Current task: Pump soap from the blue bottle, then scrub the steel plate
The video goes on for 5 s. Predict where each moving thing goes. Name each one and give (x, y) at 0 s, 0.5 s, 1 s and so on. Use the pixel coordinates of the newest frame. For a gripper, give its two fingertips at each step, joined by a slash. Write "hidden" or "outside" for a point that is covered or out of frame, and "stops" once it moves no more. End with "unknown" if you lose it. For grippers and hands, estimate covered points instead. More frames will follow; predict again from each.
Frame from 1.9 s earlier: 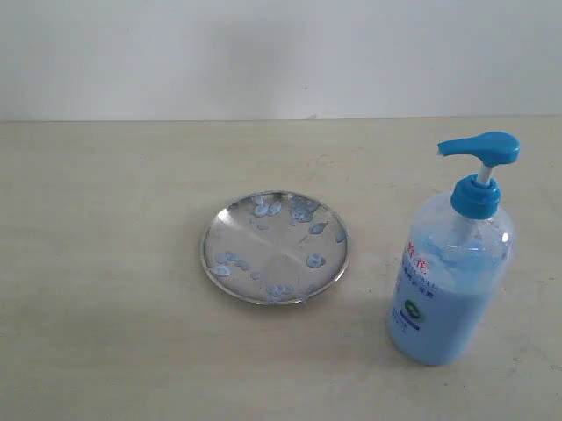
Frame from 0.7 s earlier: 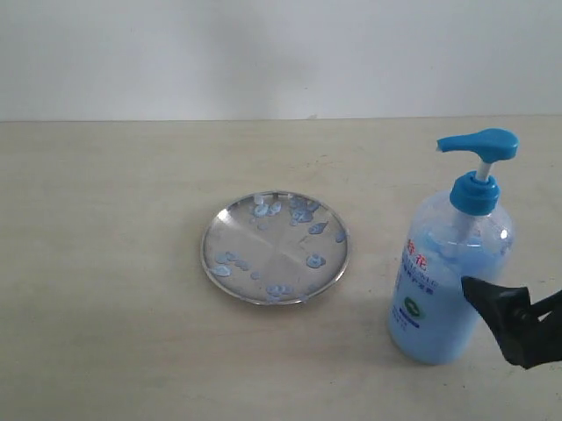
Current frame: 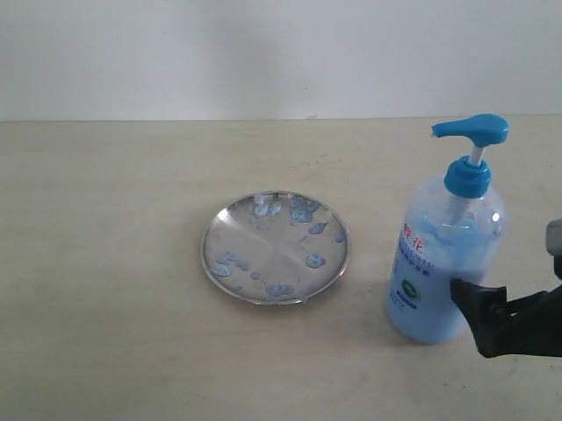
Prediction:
blue soap pump bottle: (444, 245) (442, 237) (437, 223) (431, 208) (413, 188) (409, 185) (405, 185) (405, 184) (398, 171) (391, 165) (390, 165)
robot's left gripper: outside outside outside outside outside outside outside (135, 64)/(138, 65) (333, 57)/(336, 60) (381, 27)/(384, 29) (391, 50)/(394, 52)
robot's right gripper: (461, 286)/(555, 261) (405, 281)/(486, 255) (380, 248)/(447, 225) (390, 238)/(445, 220) (376, 218)/(427, 195) (375, 217)/(425, 193) (374, 219)/(423, 190) (372, 219)/(420, 190) (365, 206)/(413, 180) (362, 202)/(407, 173) (362, 202)/(407, 173)

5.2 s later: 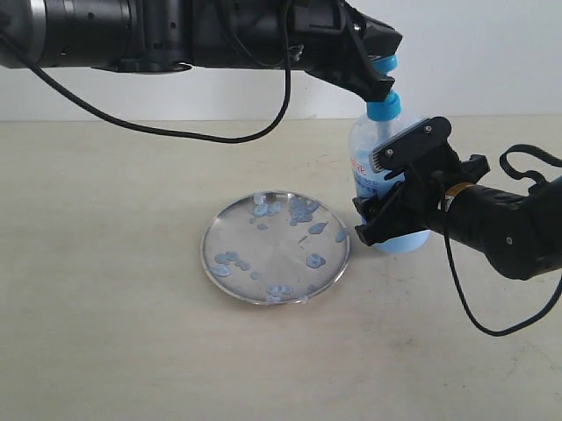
blue soap pump bottle: (390, 165) (393, 165) (398, 163) (392, 157) (397, 159) (402, 160) stops
robot's left gripper: (396, 40)/(399, 42) (405, 57)/(408, 59) (416, 84)/(419, 86) (407, 55)/(409, 57) (364, 21)/(367, 23) (183, 63)/(186, 66) outside outside outside outside outside
robot's right gripper: (362, 202)/(406, 172) (362, 202)/(407, 173) (365, 204)/(411, 177) (363, 204)/(408, 176) (367, 203)/(414, 177) (359, 201)/(424, 168) (395, 132)/(483, 97) outside outside (548, 311)/(553, 310) outside

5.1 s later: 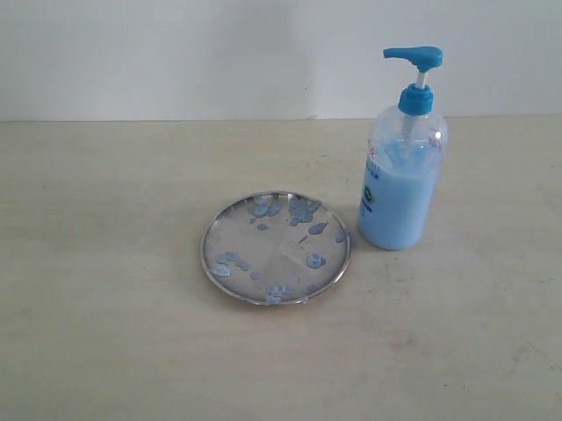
robot's left gripper: outside outside (143, 67)/(147, 68) (332, 266)/(335, 266) (260, 222)/(263, 224) (311, 212)/(312, 214) (268, 203)/(270, 205) (276, 243)/(278, 244) (60, 176)/(63, 178) (17, 339)/(19, 343) outside

